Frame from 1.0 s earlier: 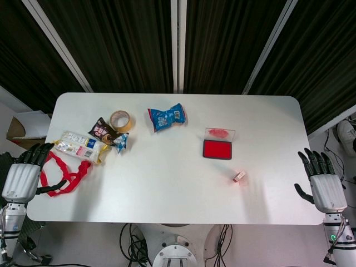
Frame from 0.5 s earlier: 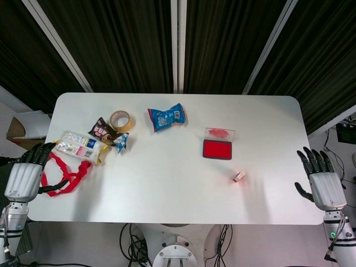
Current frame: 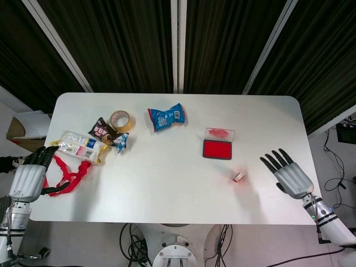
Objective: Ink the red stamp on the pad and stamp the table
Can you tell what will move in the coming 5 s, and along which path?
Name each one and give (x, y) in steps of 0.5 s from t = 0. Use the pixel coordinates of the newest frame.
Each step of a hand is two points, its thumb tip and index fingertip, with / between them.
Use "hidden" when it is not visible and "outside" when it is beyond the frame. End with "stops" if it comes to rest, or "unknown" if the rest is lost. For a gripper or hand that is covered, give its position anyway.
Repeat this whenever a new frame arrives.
small red and white stamp: (239, 177) (239, 177) (239, 177) (239, 177) (239, 177) (239, 177) (239, 175) (238, 171) (233, 162) (230, 147) (227, 147)
left robot hand: (70, 182)/(59, 146) (68, 181)/(57, 146) (67, 181)/(55, 146) (66, 181)/(55, 145) (66, 181)/(53, 145) (66, 181)/(53, 146) (65, 181)/(53, 146) (65, 181)/(53, 145) (64, 180)/(53, 145) (61, 180)/(51, 144) (60, 180)/(50, 144)
right robot hand: (277, 184)/(260, 158) (254, 184)/(239, 164) (244, 182)/(235, 171) (240, 180)/(234, 171) (239, 180)/(235, 174) (239, 179)/(235, 174) (239, 178)/(235, 173) (239, 174)/(236, 169) (234, 165)/(232, 159) (228, 150)/(227, 144) (226, 150)/(224, 144)

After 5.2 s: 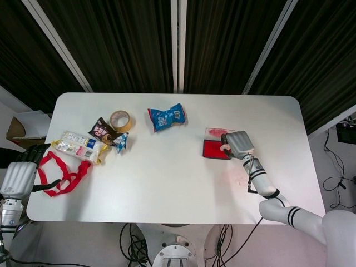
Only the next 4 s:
small red and white stamp: (226, 147) (225, 147) (225, 146) (226, 148) (234, 165) (238, 175) stops
right robot hand: (225, 150)/(223, 144) (223, 150)/(222, 143) (223, 149)/(222, 143) (225, 151)/(223, 145) (234, 166)/(231, 161) (238, 177)/(236, 172) (238, 179)/(236, 174) (239, 180)/(236, 175) (242, 184)/(229, 160)

